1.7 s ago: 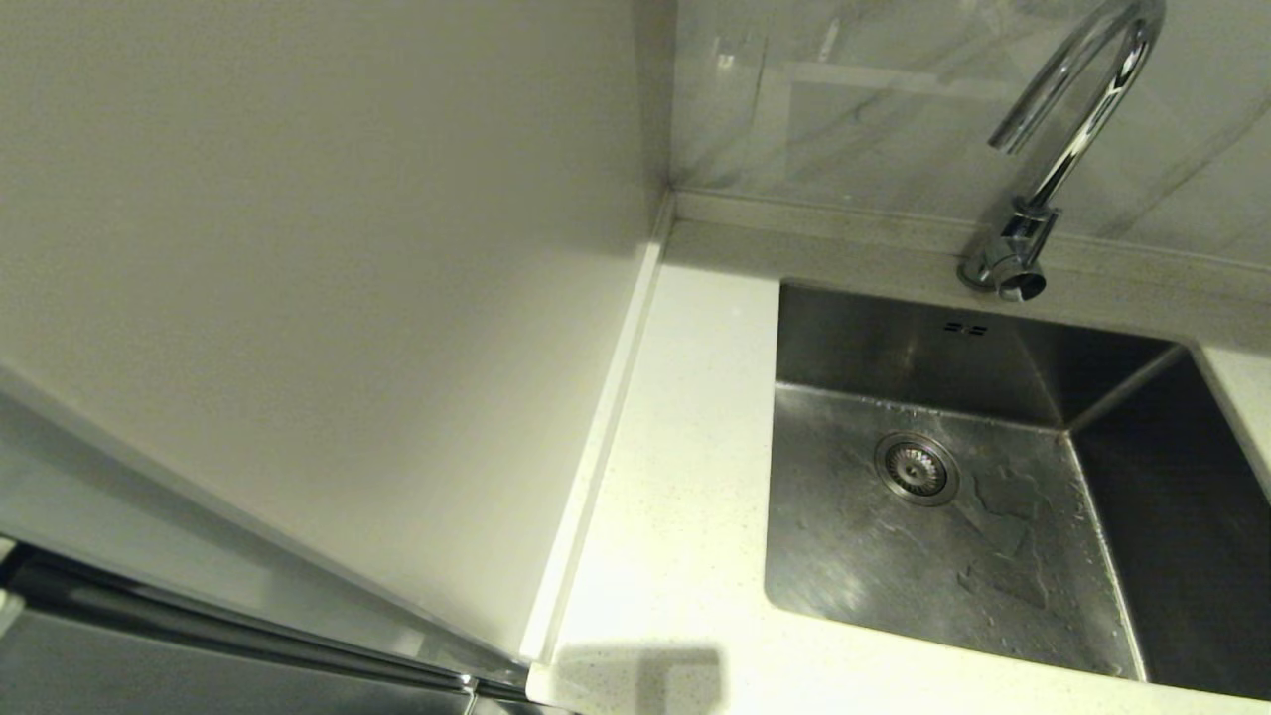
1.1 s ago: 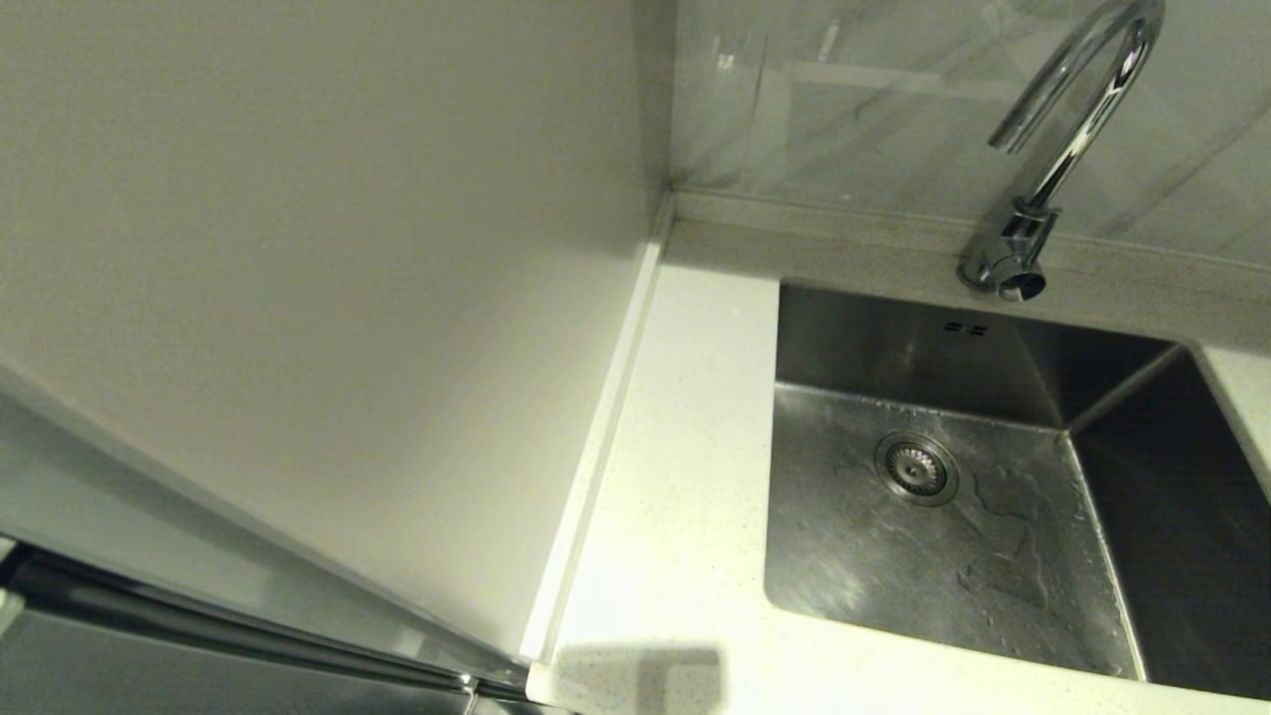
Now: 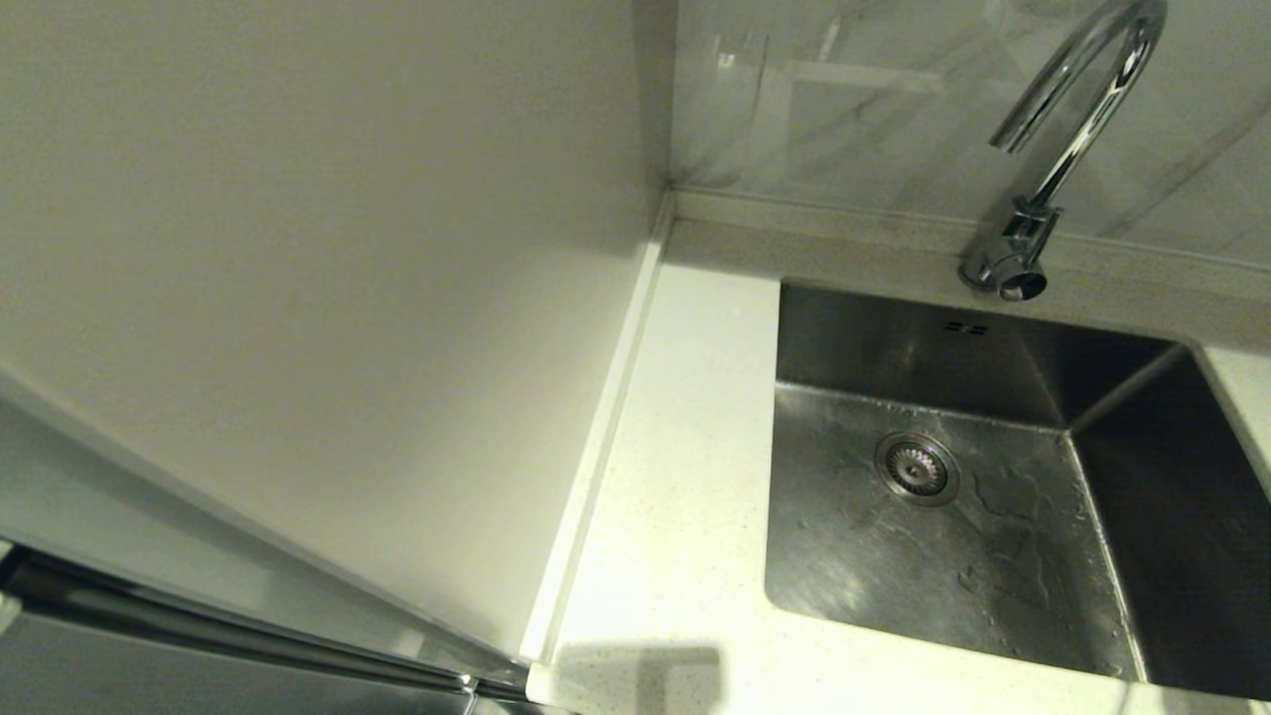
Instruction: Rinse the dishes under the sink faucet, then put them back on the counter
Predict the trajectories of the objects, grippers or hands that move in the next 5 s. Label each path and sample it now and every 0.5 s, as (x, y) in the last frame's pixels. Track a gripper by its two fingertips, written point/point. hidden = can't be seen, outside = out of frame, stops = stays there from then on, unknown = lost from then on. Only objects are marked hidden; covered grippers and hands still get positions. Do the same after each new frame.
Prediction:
yellow bowl: hidden hidden hidden hidden hidden hidden hidden hidden hidden (1265, 458) (1164, 506)
robot's right gripper: outside outside outside outside outside outside outside outside outside (1231, 449)/(1234, 449) (1105, 497)/(1107, 497)

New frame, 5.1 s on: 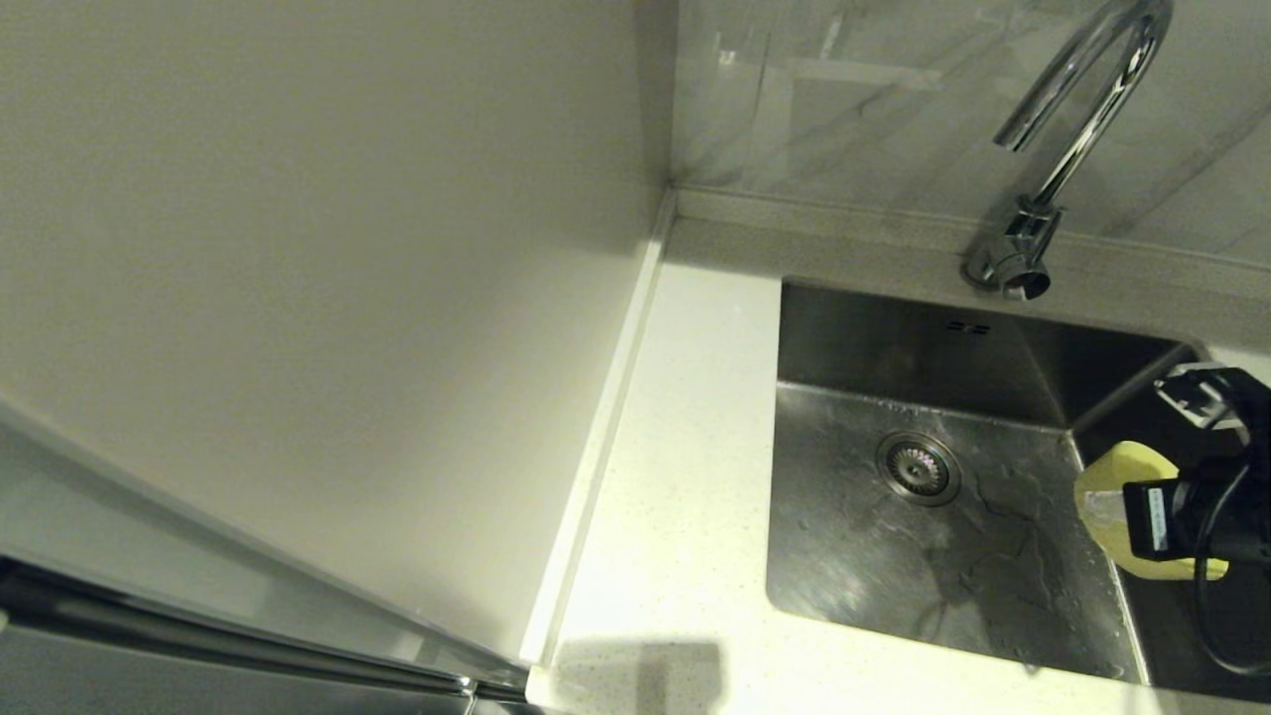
yellow bowl: (1150, 512) (1103, 505) (1056, 499) (1015, 490) (1018, 482) stops
robot's right gripper: (1093, 507)/(1095, 506) (1036, 505)/(1039, 505) (997, 498)/(1000, 498) (956, 484)/(958, 484) (985, 473)/(987, 473) (980, 463)/(982, 463) (968, 466)/(1012, 467) (986, 459)/(1058, 464) (1079, 426)/(1193, 440) outside outside

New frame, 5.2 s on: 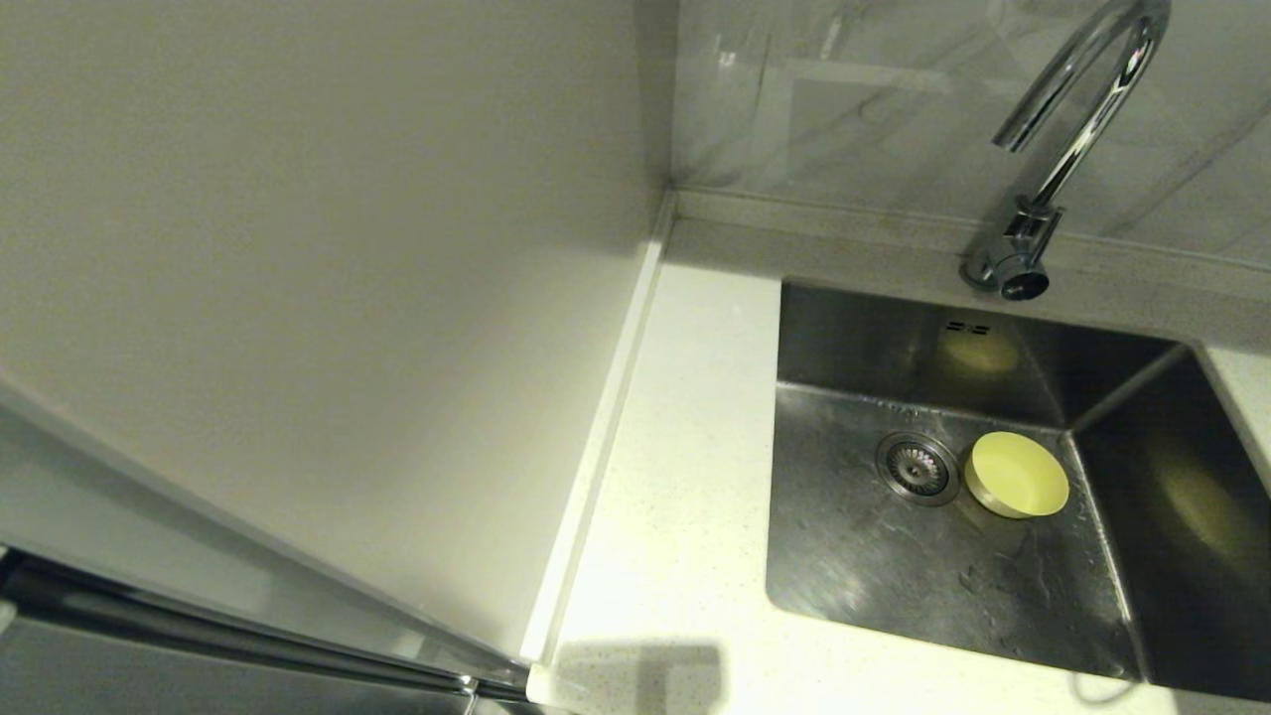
white bowl: hidden hidden hidden hidden hidden hidden hidden hidden hidden (1269, 542) (1223, 542)
robot's right gripper: outside outside outside outside outside outside outside outside outside outside (1162, 515)/(1165, 515)

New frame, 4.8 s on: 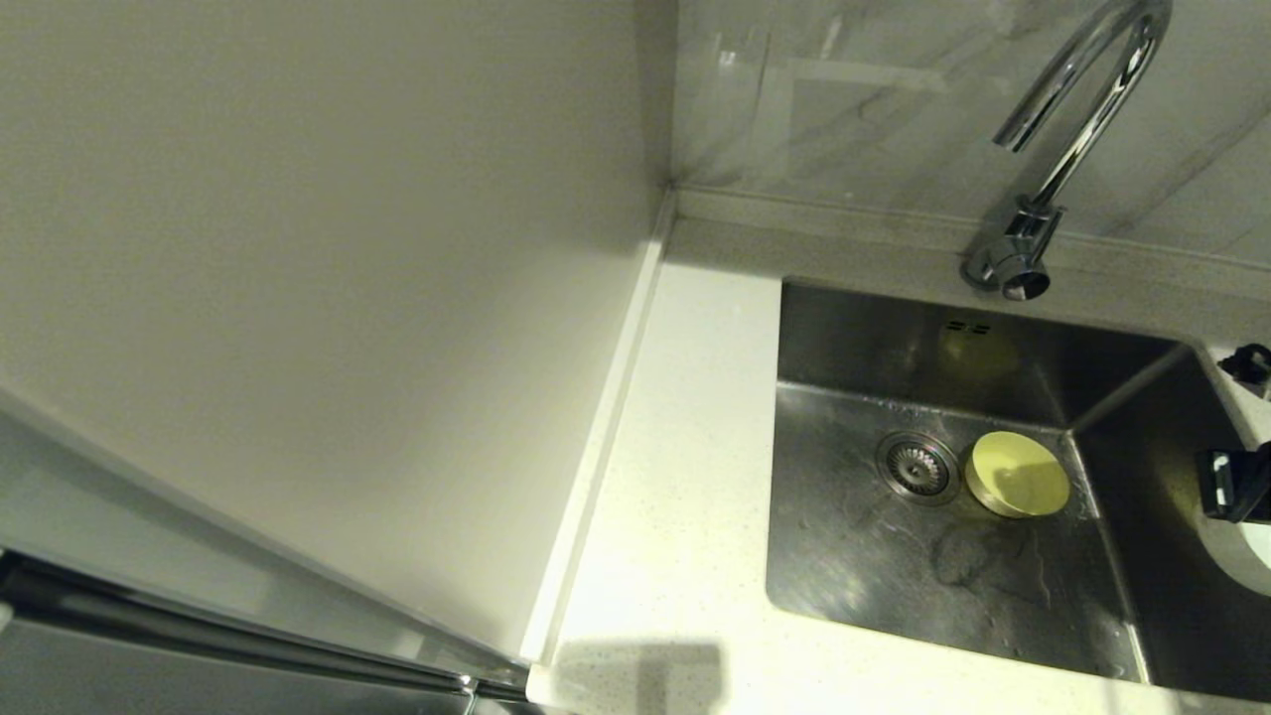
white bowl: (1259, 540) (1168, 546) (1122, 564) (1070, 555) (1028, 557) (988, 560) (981, 568) stops
robot's right gripper: (1216, 519)/(1220, 519) (1100, 525)/(1103, 525) (1055, 555)/(1057, 555) (1011, 549)/(1013, 549) (971, 554)/(973, 554) (936, 552)/(938, 552) (902, 531)/(952, 534) (943, 474)/(1026, 486) outside outside outside

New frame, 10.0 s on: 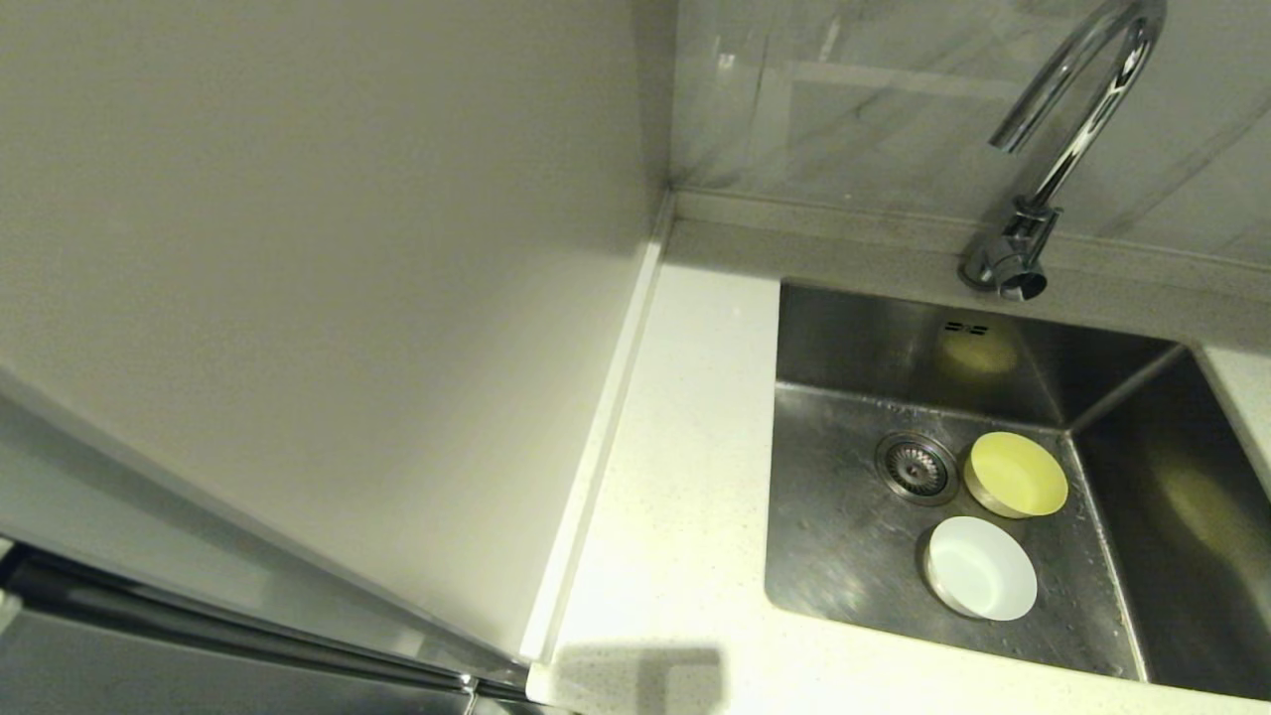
pale blue-grey bowl: hidden hidden hidden hidden hidden hidden hidden (1153, 484) (1051, 490) (949, 496) (874, 500)
robot's right gripper: outside outside outside outside outside outside outside (1232, 526)/(1236, 527) (1096, 536)/(1099, 537) (997, 547)/(1000, 547) (922, 515)/(924, 516)

